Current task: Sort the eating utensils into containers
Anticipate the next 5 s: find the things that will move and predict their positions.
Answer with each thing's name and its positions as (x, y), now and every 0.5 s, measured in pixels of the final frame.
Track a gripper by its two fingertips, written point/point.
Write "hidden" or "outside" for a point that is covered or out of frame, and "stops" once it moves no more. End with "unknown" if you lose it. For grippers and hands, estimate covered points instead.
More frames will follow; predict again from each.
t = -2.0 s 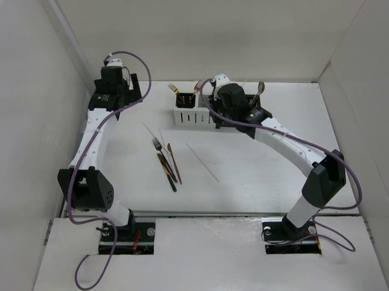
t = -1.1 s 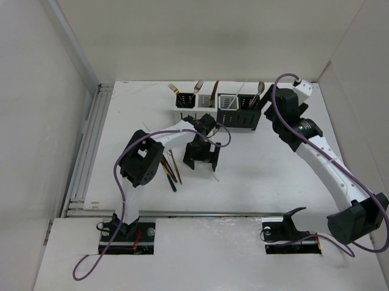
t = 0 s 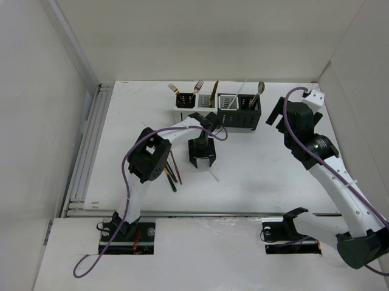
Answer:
white chopstick: (202, 162) (202, 161) (212, 168) (221, 132) hidden (235, 82) (236, 90) (237, 94) stops
left gripper: (211, 167)/(197, 168) (204, 168)/(201, 168) (211, 175)/(208, 174) (224, 133)/(220, 131) (227, 84)/(224, 84) (234, 86)/(231, 85) (238, 80)/(216, 73) (209, 70)/(183, 65) (175, 113)/(158, 115) (169, 138)/(156, 141) (166, 137)/(152, 141)
right gripper: (269, 123)/(290, 135) (272, 124)/(292, 137) (273, 129)/(293, 137) (287, 116)/(307, 125) (284, 107)/(303, 117) (284, 111)/(303, 120) (284, 111)/(303, 120) (275, 111)/(294, 119) (263, 113)/(282, 118) stops

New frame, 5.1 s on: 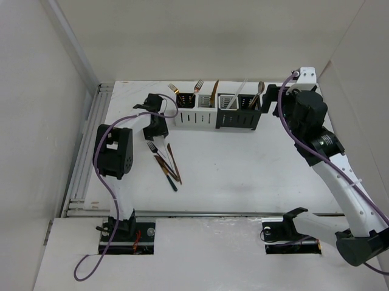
white chopstick: (158, 140) (154, 137) (153, 134) (152, 131) (150, 126) (183, 104) (216, 82) (234, 84) hidden (238, 94) (238, 94)
left gripper: (166, 137)/(152, 141) (156, 130)/(142, 133) (153, 131)/(143, 133) (153, 129)/(148, 130) (151, 123)/(149, 124) (185, 104)/(182, 104) (218, 85)/(215, 84) (234, 86)/(231, 85) (241, 87)/(218, 75) (180, 101)/(165, 99) (169, 134)/(160, 135)
right gripper: (263, 112)/(281, 117) (261, 112)/(278, 116) (262, 111)/(279, 116) (263, 110)/(280, 115) (261, 109)/(279, 114) (269, 110)/(287, 117) (278, 111)/(296, 119) (285, 116)/(303, 124) (284, 118)/(302, 124) (272, 117)/(289, 121) (270, 118)/(287, 121)

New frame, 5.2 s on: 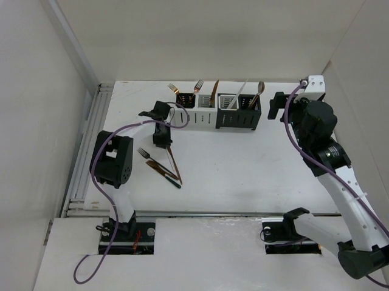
white chopstick: (166, 150) (165, 150) (161, 151) (160, 144) (160, 136) hidden (239, 73) (236, 91) (239, 93) stops
black fork: (157, 163) (157, 163) (157, 163) (154, 165) (150, 167) stops
copper fork: (162, 170) (162, 170) (162, 170) (155, 175) (147, 182) stops
gold knife with dark green handle: (163, 175) (163, 175) (163, 175) (152, 186) (139, 199) stops
left gripper: (170, 147)/(162, 148) (169, 149)/(160, 150) (163, 149)/(155, 150) (162, 140)/(157, 140) (163, 123)/(161, 124) (184, 79)/(181, 79) (236, 84)/(231, 83) (239, 84)/(220, 77) (180, 59)/(146, 63) (111, 77)/(73, 97) (93, 107)/(57, 133)
right gripper: (270, 118)/(288, 122) (275, 119)/(292, 123) (275, 118)/(292, 123) (276, 116)/(293, 121) (277, 114)/(294, 119) (272, 110)/(290, 115) (288, 114)/(305, 121) (286, 116)/(303, 122) (245, 129)/(262, 128) (195, 157)/(211, 148) (180, 171)/(192, 161)

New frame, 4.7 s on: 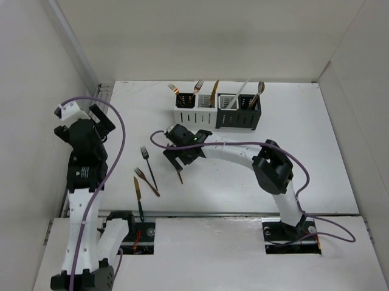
copper knife: (174, 163) (178, 164) (181, 165) (175, 138) (193, 82) (207, 75) (210, 88) (211, 92) stops
left gripper: (94, 105)/(57, 131) (93, 108)/(57, 135) (93, 111)/(57, 138) (92, 114)/(56, 141) (98, 107)/(63, 129) (103, 106)/(71, 125) (105, 107)/(74, 125) (110, 111)/(79, 128) (146, 141)/(123, 144) (157, 158)/(140, 157) (152, 164)/(146, 164)
right gripper: (179, 171)/(193, 159) (181, 170)/(191, 163) (183, 170)/(188, 166) (175, 140)/(179, 139) (191, 96)/(195, 96) (204, 90)/(208, 90) (205, 96)/(210, 97) (198, 97)/(229, 102) (218, 117)/(241, 120) (235, 128)/(251, 133) (235, 129)/(253, 134)

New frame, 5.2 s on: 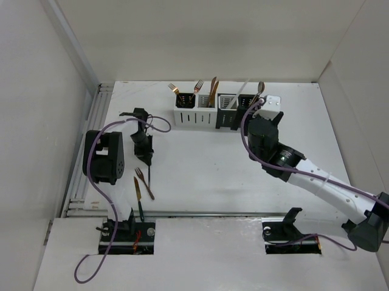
black fork: (149, 169) (162, 124) (176, 72) (187, 85) (193, 93) stops
copper fork: (145, 183) (143, 185) (143, 185) (143, 185) (143, 185) (143, 185) (143, 185) (141, 185) (138, 180) (144, 158) (154, 122)
left gripper: (150, 165)/(148, 165) (163, 121)/(160, 122) (178, 71)/(175, 72) (189, 81)/(185, 81) (182, 96)/(164, 95) (149, 150)/(135, 147) (145, 172)/(133, 169) (145, 177)/(135, 174) (145, 167)/(142, 167) (150, 146)/(147, 146) (158, 110)/(155, 110)
right gripper: (234, 129)/(253, 133) (228, 126)/(249, 129) (224, 123)/(247, 125) (229, 122)/(250, 124) (233, 126)/(252, 128) (228, 138)/(244, 139) (230, 144)/(245, 146) (230, 143)/(245, 145) (231, 139)/(246, 142) stops

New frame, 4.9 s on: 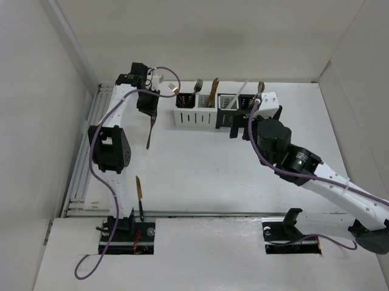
copper fork: (151, 130) (165, 93) (185, 83) (192, 94) stops
gold knife with dark green handle: (140, 198) (140, 198) (140, 198) (140, 198) (140, 198) (140, 198) (140, 198) hidden hidden hidden (206, 72)
left gripper: (155, 118)/(152, 117) (167, 86)/(164, 86) (186, 78)/(183, 79) (189, 64)/(168, 67) (78, 52)/(36, 79) (55, 71)/(13, 107) (56, 65)/(13, 100) (58, 50)/(16, 83) (60, 50)/(18, 82) (63, 54)/(22, 82) (67, 55)/(29, 80)
right gripper: (233, 138)/(248, 139) (227, 136)/(243, 138) (223, 136)/(240, 138) (219, 133)/(237, 134) (157, 149)/(177, 137) (135, 212)/(150, 201) (137, 211)/(145, 207) (140, 210)/(144, 209) (165, 194)/(168, 193) (190, 125)/(194, 124) (204, 90)/(208, 90)

